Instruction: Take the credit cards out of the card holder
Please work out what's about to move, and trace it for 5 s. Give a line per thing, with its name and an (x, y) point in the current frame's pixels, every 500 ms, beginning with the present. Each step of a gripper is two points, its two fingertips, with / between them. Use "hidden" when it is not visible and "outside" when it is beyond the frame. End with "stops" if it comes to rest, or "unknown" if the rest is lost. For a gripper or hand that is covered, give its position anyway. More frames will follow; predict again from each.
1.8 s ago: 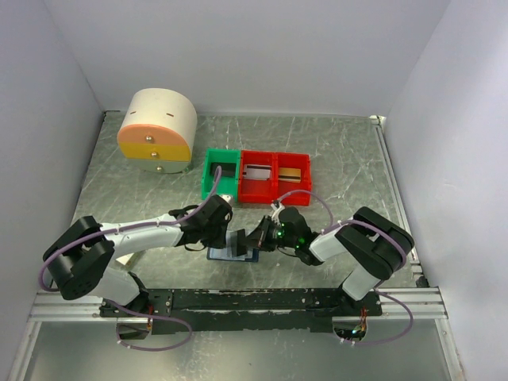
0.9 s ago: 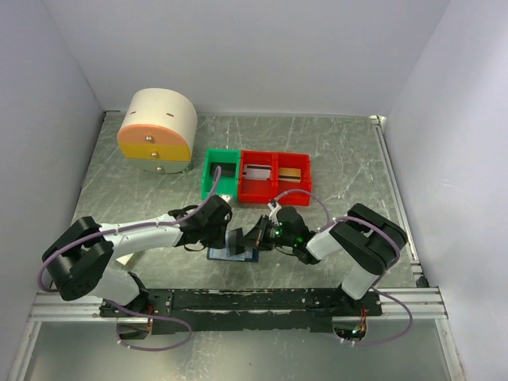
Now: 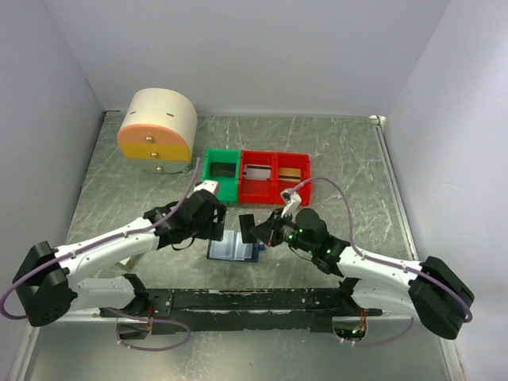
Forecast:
black credit card: (247, 228) (241, 222) (235, 198) (217, 175) hidden hidden hidden hidden hidden hidden hidden
robot's left gripper: (199, 226)/(222, 231) (158, 199)/(185, 198) (147, 200)/(176, 197) (138, 197)/(167, 192) (126, 196)/(156, 188) stops
robot's right gripper: (250, 230)/(251, 230) (244, 225)/(245, 225) (242, 203)/(243, 202) (226, 181)/(226, 180) (221, 172)/(221, 171) (225, 173)/(225, 172) (222, 169)/(222, 169) (225, 168)/(225, 168) (225, 171)/(226, 167) (224, 174)/(226, 167) (223, 175)/(226, 164)

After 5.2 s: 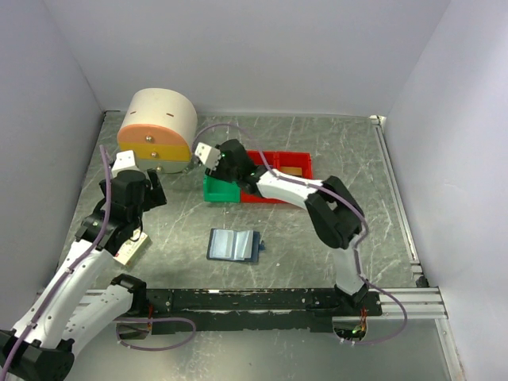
robot's left gripper: (128, 196)/(157, 189) (131, 198)/(160, 191) (123, 197)/(152, 188) (122, 196)/(151, 188) (124, 195)/(153, 187) (128, 196)/(156, 188) (181, 214)/(202, 210) (210, 242)/(227, 240) (215, 239)/(230, 236) (215, 236)/(231, 234) (224, 243)/(238, 242)
robot's right gripper: (222, 169)/(227, 157) (222, 169)/(237, 168) (217, 220)/(234, 219) (219, 237)/(237, 235) (214, 238)/(233, 235) (219, 238)/(226, 237) (227, 238)/(232, 239) (228, 240)/(232, 241) (231, 239)/(235, 241) (235, 240)/(238, 242) (236, 241)/(240, 243)

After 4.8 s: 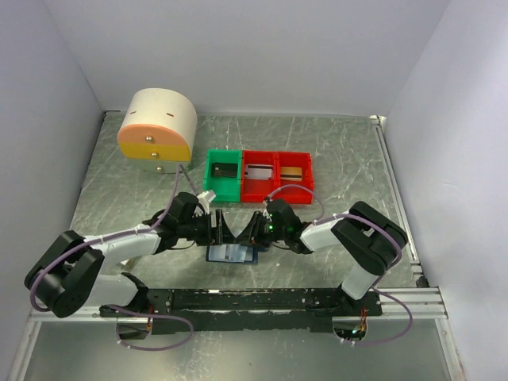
robot's left gripper: (222, 243)/(236, 242) (229, 245)/(241, 244) (240, 251)/(250, 250) (209, 217)/(228, 213) (177, 236)/(199, 228) (194, 237)/(211, 234) (211, 246)/(222, 245) (215, 246)/(220, 246) (214, 246)/(220, 246) (222, 239)/(231, 241) (225, 246)/(230, 247)
robot's right gripper: (235, 241)/(239, 243) (237, 240)/(242, 242) (255, 223)/(264, 228) (241, 225)/(251, 227) (223, 237)/(232, 238) (229, 242)/(234, 244) (233, 244)/(235, 245) (234, 247)/(234, 247) (236, 246)/(237, 246) stops

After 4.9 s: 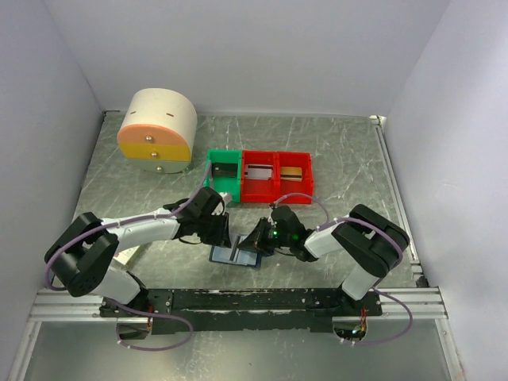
silver credit card with black stripe: (230, 248) (229, 248) (234, 247) (234, 248) (233, 248) (239, 245) (246, 234) (253, 221) (258, 203) (254, 179) hidden
robot's left gripper: (225, 246)/(231, 247) (224, 246)/(229, 247) (224, 246)/(228, 247) (224, 247)/(227, 247) (224, 247)/(227, 247) (223, 247)/(225, 247) (219, 240)/(225, 241) (185, 213)/(211, 215) (140, 202)/(169, 197) (141, 200)/(169, 195) (138, 198)/(167, 192)
robot's right gripper: (239, 246)/(240, 247) (235, 246)/(236, 247) (241, 245)/(242, 245) (237, 245)/(239, 247) (236, 247)/(237, 248) (241, 245)/(242, 245) (248, 243)/(248, 243) (250, 233)/(251, 233) (269, 204)/(269, 203) (271, 179)/(272, 179) (260, 171)/(261, 170)

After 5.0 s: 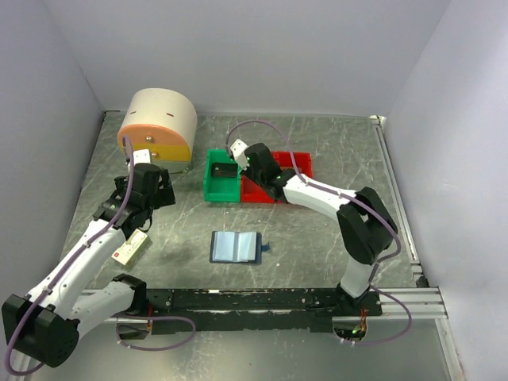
robot's right gripper: (260, 170)/(261, 170) (263, 165)/(264, 164) (262, 166)/(263, 165) (263, 168)/(266, 163) (261, 169)/(265, 160) (258, 160)/(266, 151) (252, 155)/(267, 157) (220, 224)/(237, 224) (221, 232)/(239, 230) (222, 240)/(240, 238) (215, 237)/(233, 236)

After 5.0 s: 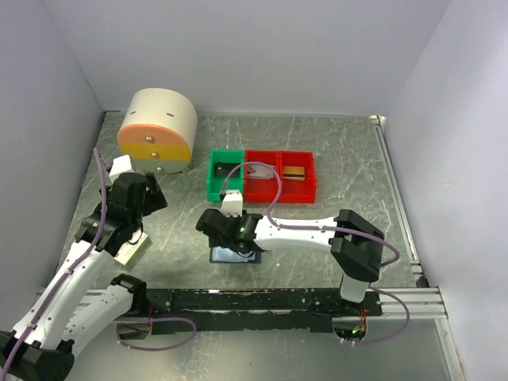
robot's left gripper: (131, 203)/(158, 194) (129, 203)/(157, 193) (129, 203)/(157, 193) (158, 209)/(181, 202) (198, 228)/(213, 225) (206, 232)/(221, 229) (209, 234)/(224, 231) (214, 238)/(227, 235) (216, 243)/(224, 241) (222, 244)/(229, 243) (225, 245)/(230, 244)
robot's right gripper: (215, 237)/(233, 236) (218, 241)/(237, 240) (217, 239)/(230, 239) (225, 240)/(229, 240) (226, 240)/(230, 241) stops

